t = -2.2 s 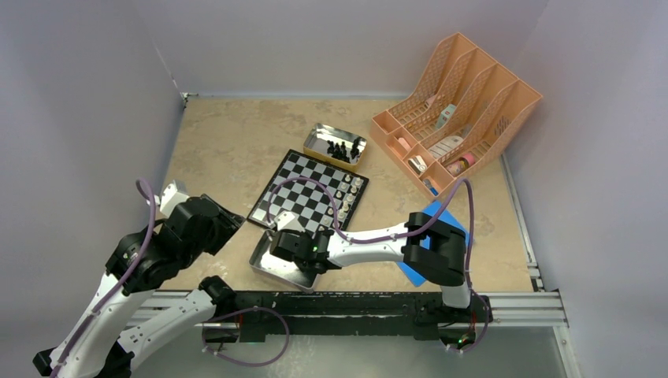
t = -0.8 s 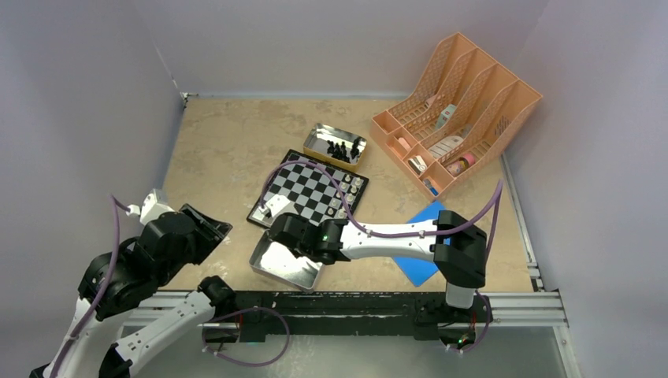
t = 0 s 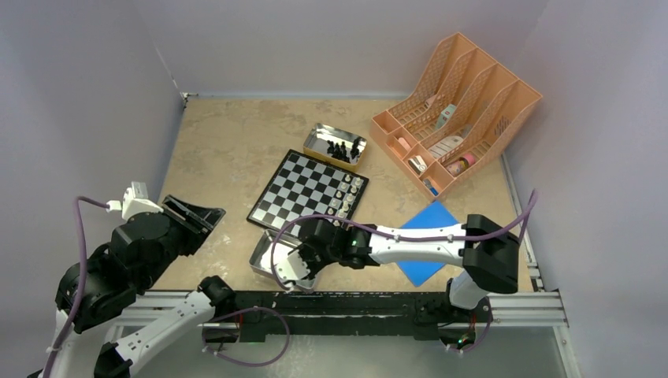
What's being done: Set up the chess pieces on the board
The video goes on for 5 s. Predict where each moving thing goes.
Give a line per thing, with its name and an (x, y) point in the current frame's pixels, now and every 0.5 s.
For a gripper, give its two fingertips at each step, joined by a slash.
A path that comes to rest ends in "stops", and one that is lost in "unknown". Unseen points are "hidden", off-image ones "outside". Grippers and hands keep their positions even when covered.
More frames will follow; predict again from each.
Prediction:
robot's left gripper: (213, 221)/(222, 210) (200, 232)/(207, 220) (197, 235)/(203, 223) (196, 235)/(203, 223) (197, 235)/(203, 224) (197, 236)/(203, 225) (195, 238)/(201, 226) (202, 234)/(210, 223) (229, 208)/(241, 202) (244, 206)/(257, 201) (246, 207)/(259, 203)
robot's right gripper: (305, 256)/(301, 250) (298, 251)/(294, 246) (301, 252)/(296, 247) (302, 252)/(298, 248) (302, 252)/(298, 248) (304, 252)/(300, 249) (301, 250)/(300, 250) (283, 235)/(283, 235) (287, 176)/(288, 175) (291, 187)/(291, 187) (295, 194)/(296, 194)

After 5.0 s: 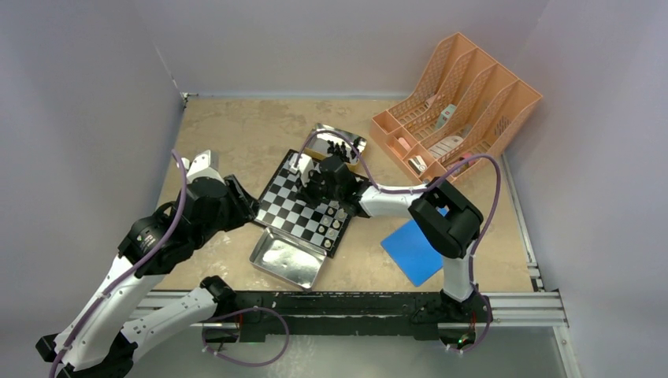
robot's right gripper: (296, 195)/(296, 194) (301, 202)/(301, 201) (302, 204)/(304, 201) (304, 203)/(306, 201) (305, 203)/(307, 200) (306, 200)/(307, 198) (307, 197)/(307, 197) (308, 212)/(308, 212) (312, 229)/(312, 229) stops

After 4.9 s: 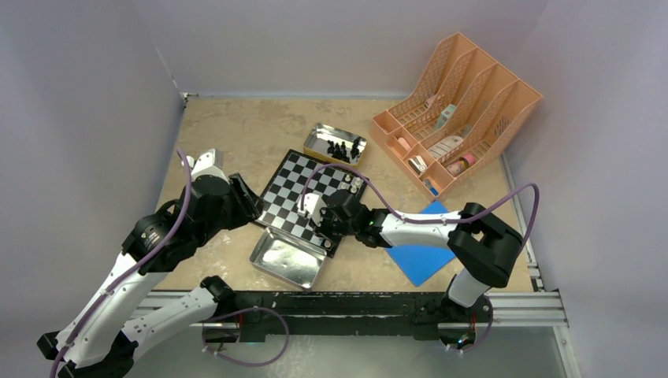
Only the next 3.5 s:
robot's left gripper: (249, 206)/(264, 201) (249, 207)/(263, 202) (247, 207)/(261, 202) (245, 207)/(260, 202) (245, 207)/(259, 202) (244, 207)/(259, 202) (251, 207)/(267, 203) (281, 211)/(296, 212)
robot's right gripper: (316, 233)/(316, 233) (314, 235)/(314, 235) (313, 235)/(313, 234) (311, 235)/(311, 234) (312, 235)/(312, 234) (310, 234)/(311, 231) (300, 218)/(304, 212) (308, 191)/(332, 178)

